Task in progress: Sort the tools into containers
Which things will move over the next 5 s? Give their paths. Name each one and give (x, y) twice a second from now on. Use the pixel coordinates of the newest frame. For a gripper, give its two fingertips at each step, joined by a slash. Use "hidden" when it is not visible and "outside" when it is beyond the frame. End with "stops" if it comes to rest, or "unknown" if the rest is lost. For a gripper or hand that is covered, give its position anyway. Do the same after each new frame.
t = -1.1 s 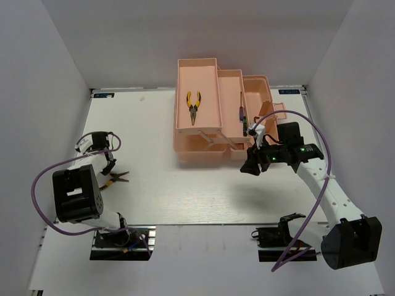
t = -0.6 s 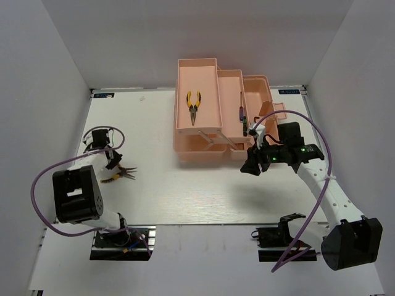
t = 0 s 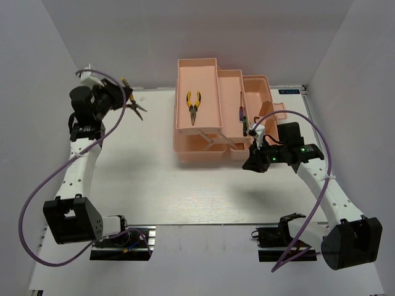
yellow-handled pliers: (132, 103) (174, 85) (204, 103) (203, 102) (203, 102) (203, 102) (203, 104) (207, 103) (222, 101) (233, 105) (236, 107)
yellow-handled pliers: (194, 106) (194, 106) (193, 106) (191, 105) (191, 105) (191, 105) (191, 106) (195, 106) (209, 103) (219, 108) (222, 109)
pink toolbox: (223, 113) (223, 113) (223, 113) (223, 113) (223, 113) (223, 113) (223, 114) (225, 114) (229, 116) (232, 117) (232, 117)
blue-handled screwdriver: (241, 109) (241, 109) (241, 109) (241, 109) (241, 109) (241, 109) (241, 109) (243, 109) (251, 109) (258, 112) (259, 112)
black and green screwdriver: (245, 125) (245, 125) (245, 125) (245, 125) (245, 125) (245, 125) (245, 125) (248, 125) (257, 124) (262, 127) (264, 127)
robot's left gripper: (130, 90)/(131, 89) (192, 70)/(193, 70) (203, 79)/(213, 82) (180, 92)/(187, 93) (134, 165)/(150, 157) (139, 179)/(153, 169) (145, 179)/(158, 170) (168, 173)/(168, 173) (187, 152)/(188, 151) (192, 141)/(193, 139) (194, 139)/(194, 137)
robot's right gripper: (243, 166)/(243, 166) (242, 168)/(244, 165) (240, 170)/(246, 163) (224, 169)/(224, 167) (197, 167)/(196, 159) (189, 155)/(189, 147) (189, 156)/(189, 153) (192, 157)/(192, 157) (196, 153)/(196, 152) (199, 172)/(202, 154) (198, 157)/(201, 149)

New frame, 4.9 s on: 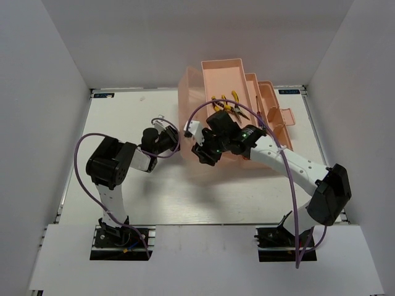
yellow-handled pliers: (236, 107) hidden (244, 106) (259, 110) (263, 115) (262, 117) (262, 117) (260, 117) stops
yellow-handled pliers: (222, 109) hidden (230, 110) (245, 113) (249, 118) (249, 120) stops
pink toolbox: (232, 117) (232, 117) (236, 115) (247, 110) (254, 113) stops
robot's left gripper: (193, 139)/(194, 138) (195, 135)/(195, 134) (198, 125)/(199, 123) (219, 96)/(219, 96) (241, 112)/(242, 111) (221, 106)/(223, 106) (203, 146)/(211, 148) (192, 152)/(202, 156) (190, 154)/(201, 158) (178, 142)/(195, 146) (171, 136)/(189, 141)
robot's right gripper: (200, 162)/(203, 153) (195, 127)/(205, 112) (310, 92)/(310, 92) (285, 137)/(285, 137) (276, 134)/(276, 134) (282, 137)/(282, 137) (292, 108)/(292, 108) (274, 107)/(274, 107) (276, 107)/(276, 107) (285, 113)/(306, 110) (266, 146)/(284, 143)

